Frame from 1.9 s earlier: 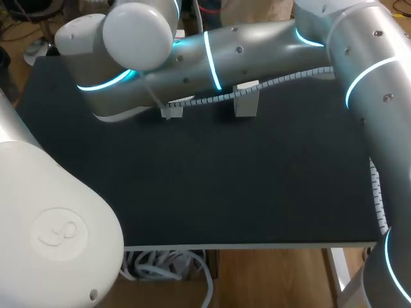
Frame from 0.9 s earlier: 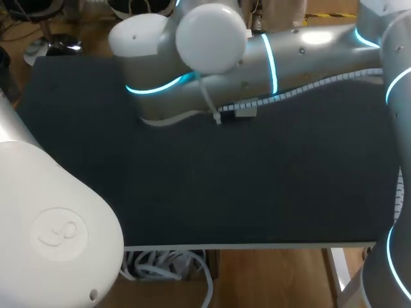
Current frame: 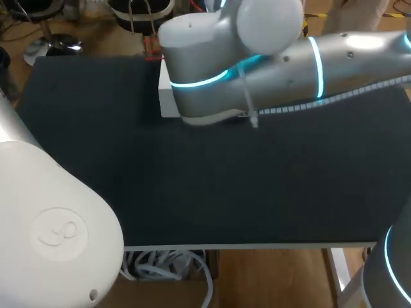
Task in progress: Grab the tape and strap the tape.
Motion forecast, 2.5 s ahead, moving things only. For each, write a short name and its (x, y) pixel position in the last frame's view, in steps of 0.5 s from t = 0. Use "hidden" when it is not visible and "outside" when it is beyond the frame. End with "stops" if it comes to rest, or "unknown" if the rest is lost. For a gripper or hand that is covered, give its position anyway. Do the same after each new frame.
robot's right gripper: outside outside (255, 3) stops

